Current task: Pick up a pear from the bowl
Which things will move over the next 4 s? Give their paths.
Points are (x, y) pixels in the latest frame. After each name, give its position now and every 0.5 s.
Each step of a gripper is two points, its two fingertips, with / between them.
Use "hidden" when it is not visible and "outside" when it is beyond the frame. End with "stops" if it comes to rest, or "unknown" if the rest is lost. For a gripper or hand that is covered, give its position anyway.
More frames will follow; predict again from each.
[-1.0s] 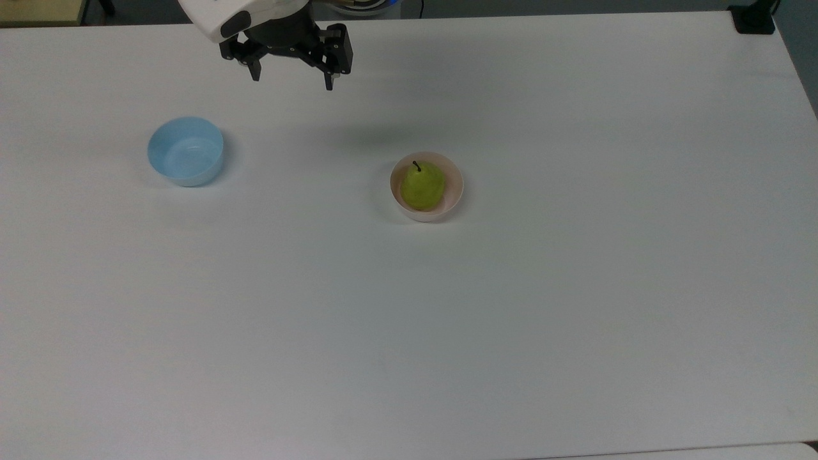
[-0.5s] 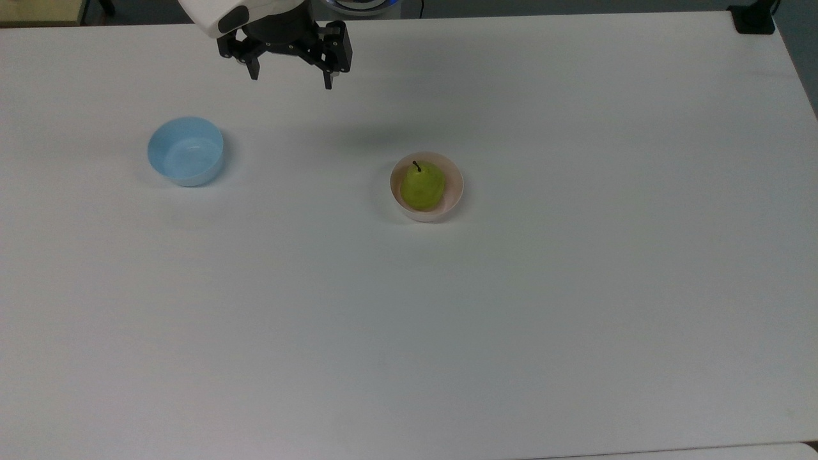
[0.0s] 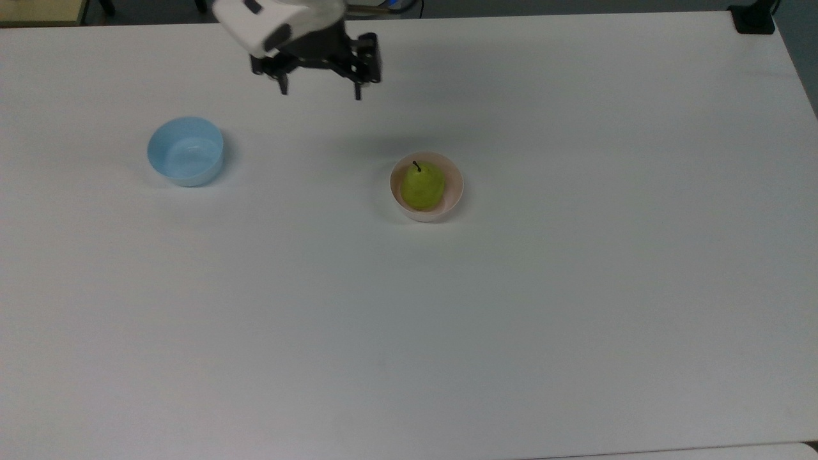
green pear: (423, 187) (423, 187) (423, 187) (425, 188) (412, 160) (307, 140) (300, 201) (299, 217) (299, 218)
black two-finger gripper: (285, 95)/(358, 100) (395, 156)/(460, 147) (401, 183)/(457, 173) (407, 193)/(448, 184) (391, 161)/(435, 152) (283, 140)/(331, 137) (278, 202)/(322, 197) (259, 202)/(323, 201) (242, 60)/(319, 65)

